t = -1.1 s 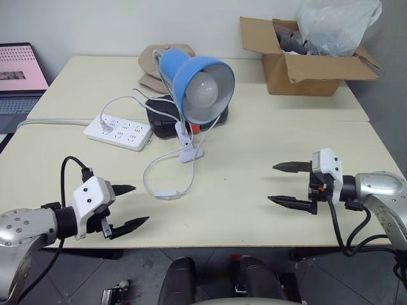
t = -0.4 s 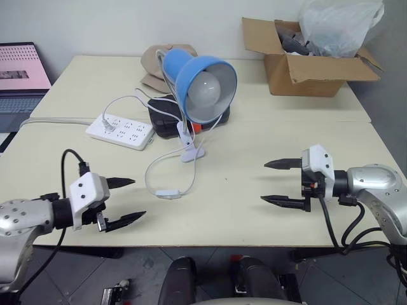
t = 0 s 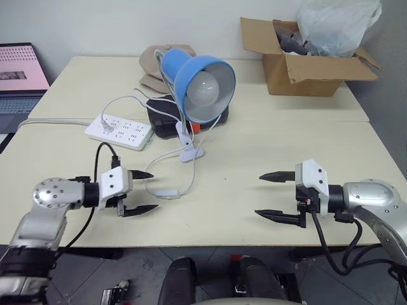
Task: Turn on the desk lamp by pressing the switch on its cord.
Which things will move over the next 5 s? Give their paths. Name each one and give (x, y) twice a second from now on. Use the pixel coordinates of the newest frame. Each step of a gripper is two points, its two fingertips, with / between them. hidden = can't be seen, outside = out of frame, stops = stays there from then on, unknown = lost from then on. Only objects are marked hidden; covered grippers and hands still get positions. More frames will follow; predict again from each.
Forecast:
white inline cord switch: (168, 194) (169, 193) (171, 193) (193, 184) (215, 177) (218, 177) (219, 178) (221, 178) (225, 175) (230, 169) (231, 170)
left gripper: (154, 176)/(159, 205) (164, 178)/(165, 203) (170, 188)/(170, 197) (189, 181)/(191, 189) (211, 173)/(212, 181) (214, 173)/(215, 182) (215, 174)/(216, 183) (217, 174)/(218, 183) (221, 171)/(222, 180) (227, 165)/(229, 174) (221, 163)/(223, 182)
right gripper: (259, 178)/(254, 211) (260, 179)/(254, 212) (261, 179)/(254, 212) (248, 169)/(241, 201) (232, 157)/(224, 188) (223, 162)/(218, 189) (221, 169)/(218, 185) (225, 170)/(223, 185) (236, 163)/(232, 191) (261, 165)/(250, 193) (273, 163)/(259, 191)

